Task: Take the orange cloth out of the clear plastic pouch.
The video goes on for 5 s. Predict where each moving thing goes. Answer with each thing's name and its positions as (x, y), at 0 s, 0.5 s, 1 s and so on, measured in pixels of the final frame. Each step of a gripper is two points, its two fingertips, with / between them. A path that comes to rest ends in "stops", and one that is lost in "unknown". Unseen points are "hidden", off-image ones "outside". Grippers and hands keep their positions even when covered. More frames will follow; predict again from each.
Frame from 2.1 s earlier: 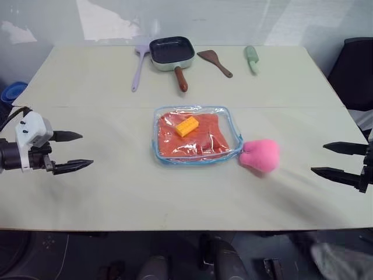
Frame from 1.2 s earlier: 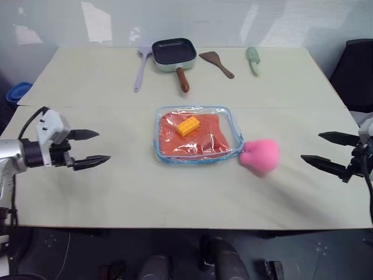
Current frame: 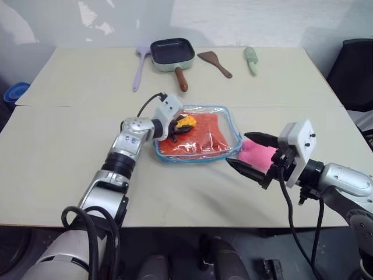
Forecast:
yellow toy brick: (185, 125) (80, 142) (59, 158) hidden (59, 158) hidden hidden (59, 158) hidden hidden hidden
clear pouch with blue trim: (196, 135) (196, 135) (196, 135) (196, 135) (199, 133) (177, 147) (170, 154) (168, 157) stops
orange cloth: (191, 135) (191, 135) (191, 135) (191, 135) (193, 133) (172, 146) (165, 153) (163, 157) stops
pink plush zipper charm: (260, 155) (260, 155) (260, 155) (260, 155) (260, 155) (247, 155) (239, 158) (236, 159) (229, 162) (218, 168) (212, 172)
left gripper: (186, 117)/(194, 127) (83, 135)/(92, 142) (48, 150)/(74, 155) (152, 132)/(159, 160) (174, 142)/(174, 157) (146, 167)/(145, 169) (140, 172)/(139, 180) (138, 172)/(137, 187) (147, 167)/(147, 183) (158, 164)/(158, 180) (169, 164)/(169, 180)
right gripper: (244, 134)/(225, 159) (219, 146)/(209, 175) (213, 147)/(206, 176) (226, 152)/(217, 178) (234, 155)/(221, 182) (239, 157)/(228, 185) (251, 159)/(238, 175) (263, 160)/(247, 161) (251, 160)/(239, 160) (235, 164)/(229, 169) (226, 168)/(224, 176)

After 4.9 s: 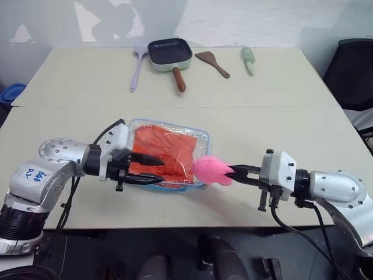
clear pouch with blue trim: (167, 156) (170, 155) (168, 156) (168, 156) (167, 156) (168, 156) (167, 155) (176, 154) (187, 151) (200, 152) (202, 157)
orange cloth: (163, 156) (165, 155) (164, 155) (163, 155) (164, 156) (166, 156) (164, 155) (171, 153) (182, 149) (194, 151) (196, 156)
pink plush zipper charm: (212, 171) (211, 177) (207, 187) (202, 195) (192, 205) (194, 206) (195, 205) (174, 192) (152, 183) (128, 169) (125, 174)
left gripper: (165, 164)/(165, 180) (185, 165)/(185, 181) (196, 178)/(195, 194) (191, 187)/(190, 195) (178, 198)/(175, 204) (180, 199)/(177, 205) (181, 199)/(178, 205) (157, 189)/(155, 196) (134, 182)/(134, 187) (109, 168)/(110, 174) (105, 172)/(109, 181)
right gripper: (227, 166)/(224, 174) (224, 175)/(223, 183) (216, 182)/(217, 190) (211, 187)/(212, 195) (233, 183)/(234, 203) (206, 173)/(209, 190) (199, 182)/(202, 185) (215, 177)/(218, 180) (226, 175)/(228, 178) (240, 177)/(242, 183) (249, 175)/(251, 191)

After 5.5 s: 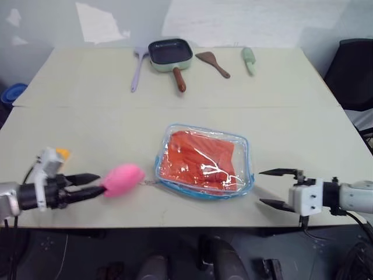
clear pouch with blue trim: (205, 162) (209, 163) (206, 163) (206, 163) (206, 163) (206, 163) (206, 163) (206, 163) (208, 162) (215, 157) (223, 149)
orange cloth: (198, 162) (203, 162) (199, 162) (199, 162) (199, 162) (199, 162) (199, 162) (200, 162) (201, 162) (209, 156) (217, 149)
pink plush zipper charm: (122, 180) (157, 199) (172, 207) (175, 207) (171, 206) (162, 206) (152, 206) (151, 206) (151, 206) (162, 199) (180, 192)
left gripper: (101, 177)/(107, 188) (173, 123)/(173, 146) (176, 148)/(171, 170) (165, 147)/(161, 168) (166, 151)/(160, 171) (172, 157)/(164, 177) (177, 164)/(168, 183) (178, 169)/(171, 184) (175, 175)/(172, 182) (185, 166)/(184, 170) (200, 153)/(201, 157)
right gripper: (259, 173)/(259, 199) (257, 163)/(249, 190) (244, 173)/(237, 199) (231, 181)/(226, 206) (226, 189)/(224, 209) (237, 190)/(234, 212) (248, 191)/(243, 216) (253, 189)/(247, 220) (251, 188)/(245, 218) (244, 187)/(238, 212) (230, 178)/(225, 192)

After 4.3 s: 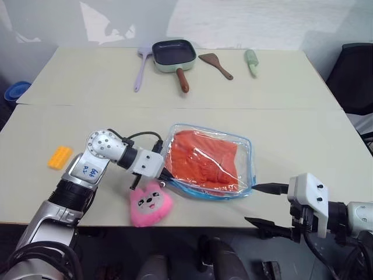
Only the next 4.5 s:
clear pouch with blue trim: (208, 162) (224, 148) (222, 149) (220, 150) (220, 151) (217, 151) (219, 150) (217, 148) (203, 141) (188, 134)
orange cloth: (202, 162) (219, 148) (215, 150) (213, 151) (213, 152) (211, 150) (215, 151) (229, 155) (270, 154) (312, 153)
pink plush zipper charm: (151, 205) (180, 190) (180, 194) (181, 194) (181, 194) (181, 194) (182, 194) (184, 192) (184, 186) (185, 180)
left gripper: (174, 177)/(173, 181) (200, 150)/(202, 154) (198, 159)/(199, 163) (199, 163)/(200, 167) (199, 165)/(200, 169) (199, 165)/(200, 169) (203, 156)/(205, 160) (203, 152)/(204, 156) (187, 156)/(188, 159) (172, 159)/(171, 163)
right gripper: (251, 187)/(245, 218) (233, 186)/(229, 202) (226, 167)/(218, 177) (222, 166)/(213, 177) (221, 169)/(209, 181) (213, 171)/(207, 178) (214, 171)/(212, 176) (228, 174)/(229, 180) (269, 173)/(269, 178) (310, 173)/(308, 176)

